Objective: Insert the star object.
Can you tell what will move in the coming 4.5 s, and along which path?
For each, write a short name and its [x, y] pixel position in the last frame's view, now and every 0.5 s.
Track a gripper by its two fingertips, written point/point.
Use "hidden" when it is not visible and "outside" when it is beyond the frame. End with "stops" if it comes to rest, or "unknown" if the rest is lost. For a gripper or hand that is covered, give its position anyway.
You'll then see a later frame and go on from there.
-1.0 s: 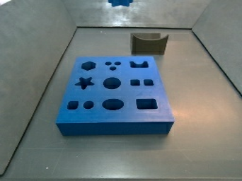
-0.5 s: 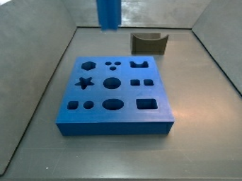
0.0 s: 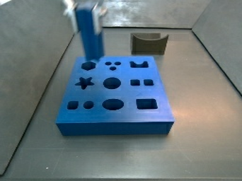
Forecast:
blue star peg: [90, 33] [79, 53] [79, 57] [80, 61] [81, 64] [81, 68] [81, 73] [81, 77] [81, 78] [81, 79]
robot gripper: [76, 32]/[98, 33] [66, 54]/[85, 55] [70, 56]/[84, 59] [74, 58]/[84, 64] [78, 60]/[83, 68] [78, 64]/[83, 72] [79, 69]/[83, 76] [79, 73]/[83, 80] [79, 75]/[83, 83] [79, 76]/[82, 84]

